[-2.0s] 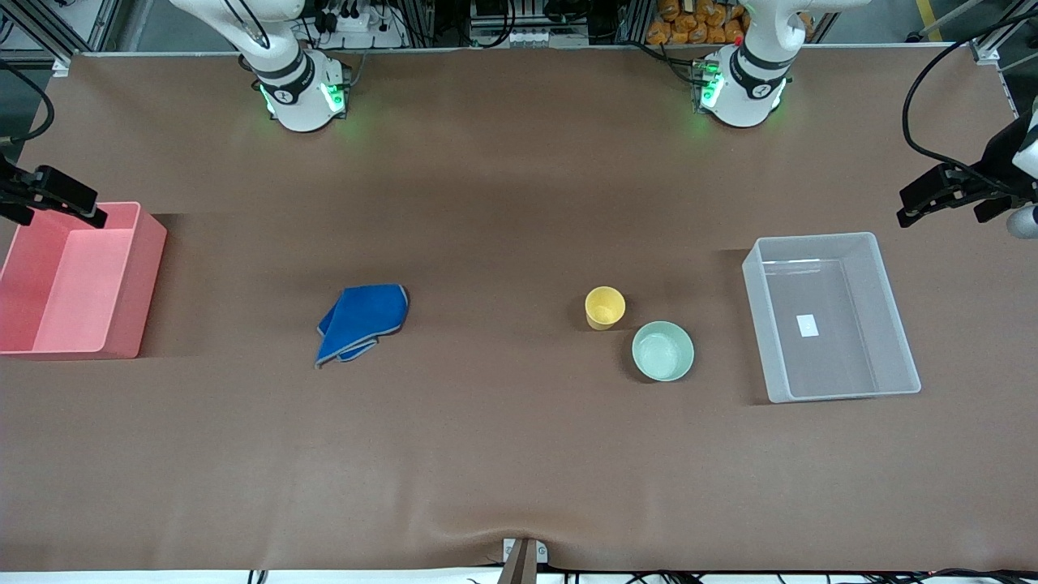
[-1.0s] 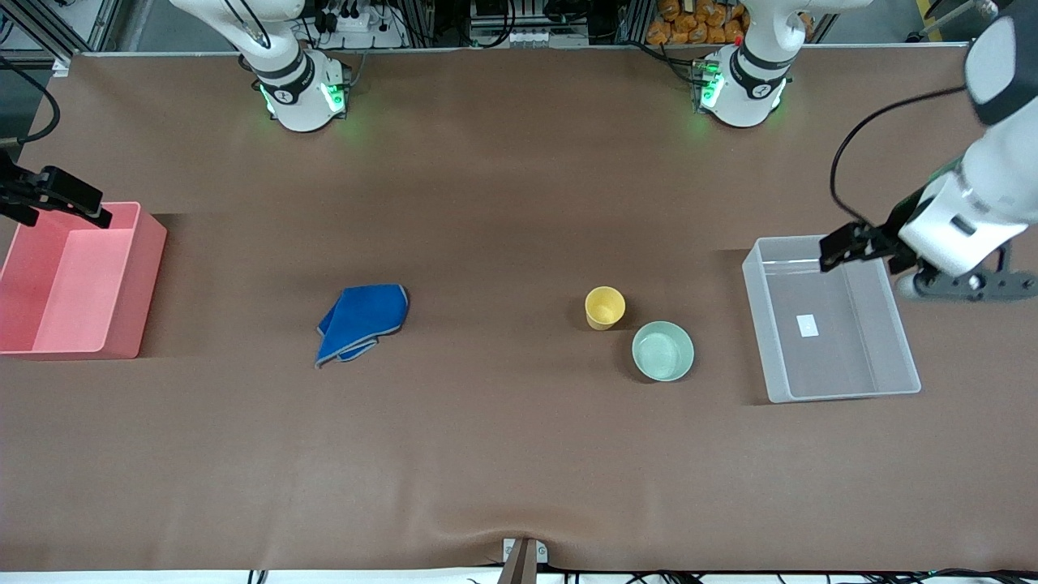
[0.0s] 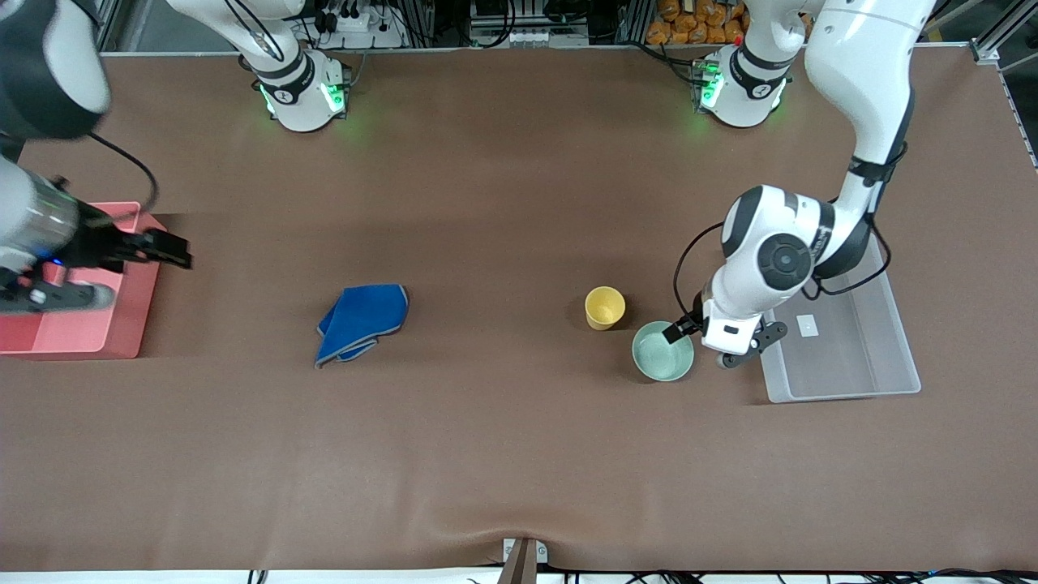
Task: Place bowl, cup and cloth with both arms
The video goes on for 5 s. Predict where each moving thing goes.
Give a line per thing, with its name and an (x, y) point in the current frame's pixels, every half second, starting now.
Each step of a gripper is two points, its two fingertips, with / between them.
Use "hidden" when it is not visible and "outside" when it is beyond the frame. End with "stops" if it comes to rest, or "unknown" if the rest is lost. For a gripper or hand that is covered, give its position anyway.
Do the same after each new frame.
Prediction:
mint green bowl: (662, 350) (662, 350) (709, 350) (766, 349) (802, 324) (820, 291) (804, 288) (794, 286) stops
blue cloth: (362, 321) (362, 321) (362, 321) (362, 321) (362, 321) (362, 321) (362, 321) (361, 322) (358, 325) (341, 329) (287, 323)
robot's left gripper: (673, 336)/(710, 314) (667, 345)/(691, 326) (682, 347)/(683, 346) (769, 351)/(770, 350) (859, 306)/(860, 305) (840, 286)/(842, 285) (823, 283)/(824, 282) (812, 280)/(813, 280) (820, 287)/(842, 281) (830, 294)/(881, 282) (691, 308)/(736, 297)
robot's right gripper: (125, 266)/(186, 262) (192, 306)/(244, 310) (234, 325)/(281, 332) (267, 323)/(310, 336) (300, 333)/(337, 352) (313, 322)/(347, 341) (336, 311)/(368, 331) (338, 306)/(368, 326) (352, 314)/(359, 318) (334, 327)/(335, 328) (273, 317)/(274, 317)

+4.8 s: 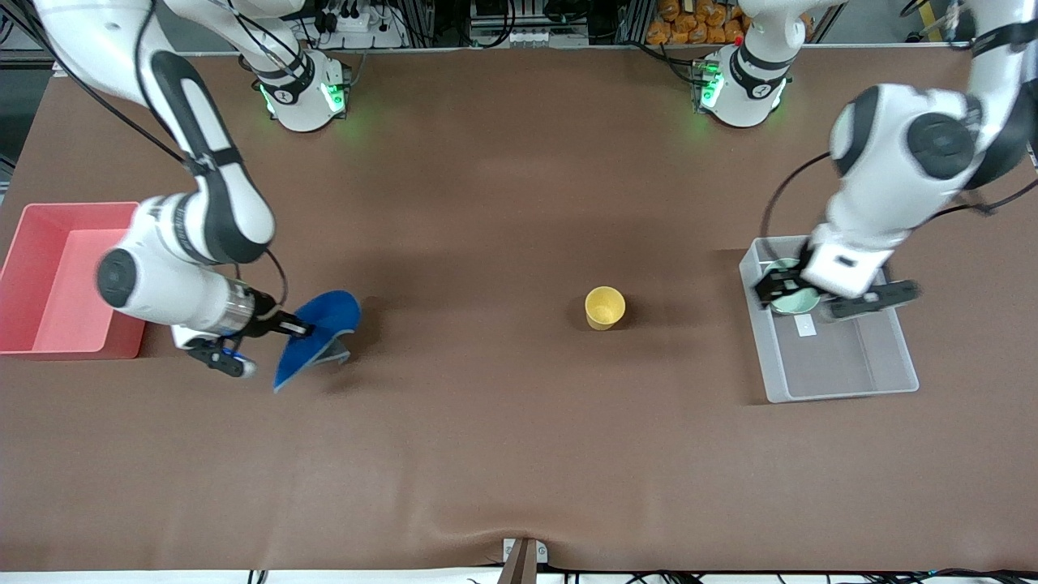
yellow cup: (605, 307) (605, 307) (605, 307) (608, 312) (690, 328) (818, 322) (837, 332) (827, 338) stops
blue cloth: (318, 334) (254, 312) (204, 288) (117, 277) (40, 268) (30, 279) (72, 283) (90, 284) stops
robot's left gripper: (760, 305)/(810, 293) (644, 308)/(678, 297) (616, 312)/(640, 304) (618, 308)/(622, 307) (697, 328)/(699, 328) (843, 325)/(844, 325) (872, 332)/(874, 332) (838, 340)/(849, 340) (862, 337)/(909, 337) (922, 283)/(993, 281) (942, 273)/(1017, 271)
robot's right gripper: (306, 328)/(307, 328) (248, 302)/(249, 303) (196, 273)/(197, 274) (106, 265)/(108, 265) (23, 254)/(24, 254) (9, 268)/(11, 268) (66, 275)/(67, 275) (79, 277)/(81, 277) (33, 296)/(67, 291) outside/(43, 278) (31, 259)/(90, 257)

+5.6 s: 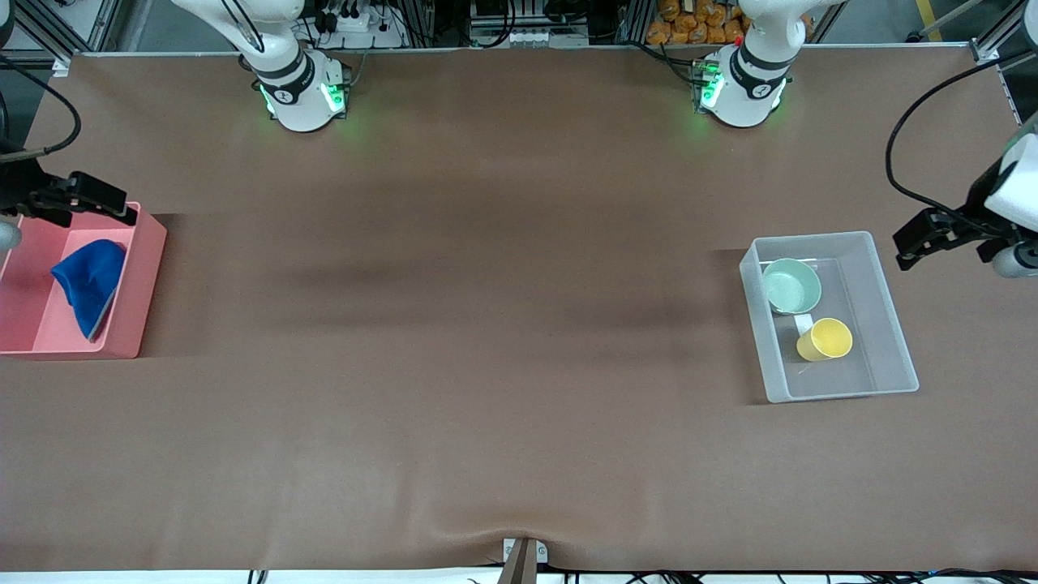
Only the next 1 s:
robot's left gripper: (904, 265)/(977, 256) (905, 247)/(974, 236) (898, 231)/(964, 221)
robot's right gripper: (72, 221)/(133, 219) (41, 204)/(108, 203) (29, 191)/(99, 190)

